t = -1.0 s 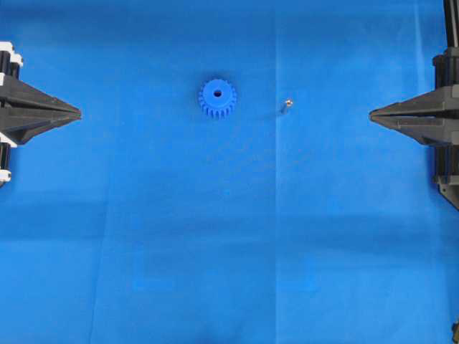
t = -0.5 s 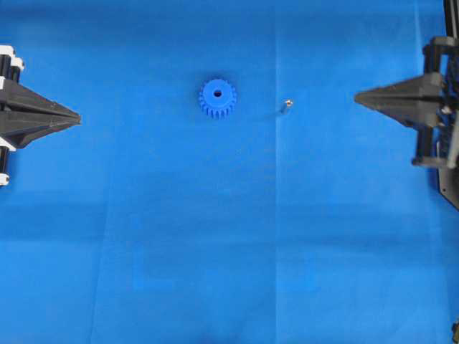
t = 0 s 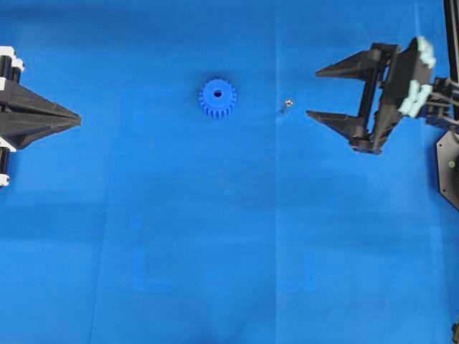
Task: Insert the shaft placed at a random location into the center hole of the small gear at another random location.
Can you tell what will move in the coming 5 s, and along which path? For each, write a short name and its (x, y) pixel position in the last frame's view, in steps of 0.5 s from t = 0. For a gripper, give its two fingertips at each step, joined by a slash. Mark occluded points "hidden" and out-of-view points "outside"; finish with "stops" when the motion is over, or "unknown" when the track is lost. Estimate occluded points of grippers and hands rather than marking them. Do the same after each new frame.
small metal shaft: (288, 105) (288, 105) (288, 105) (288, 103) (289, 97) (280, 90) (236, 80) (215, 78) (214, 82) (216, 87) (217, 91)
robot's right gripper: (309, 113)/(320, 72) (282, 111)/(295, 79) (276, 122)/(286, 95) (284, 103)/(285, 100) (286, 95)/(287, 92) (279, 89)/(280, 86) (226, 79)/(228, 76) (206, 74)/(208, 71) (207, 81)/(208, 78) (207, 86)/(209, 83) (208, 91)/(210, 88)

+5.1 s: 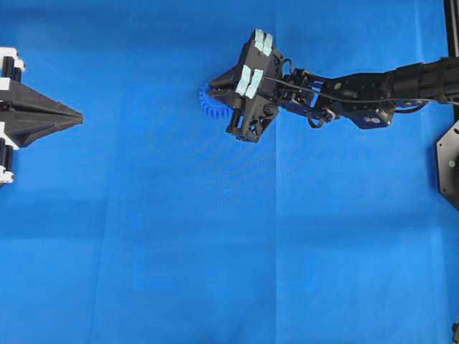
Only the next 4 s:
robot's left gripper: (61, 124)/(60, 129) (61, 124)/(60, 129) (61, 124)/(60, 129) (61, 124)/(61, 129) (61, 124)/(60, 129) (57, 123)/(57, 128) (51, 123)/(51, 127) stops
robot's right gripper: (208, 91)/(210, 88) (203, 104)/(216, 73) (200, 105)/(215, 69) (196, 88)/(213, 47) (213, 96)/(229, 54) (271, 114)/(283, 70) (293, 117)/(303, 72) stops

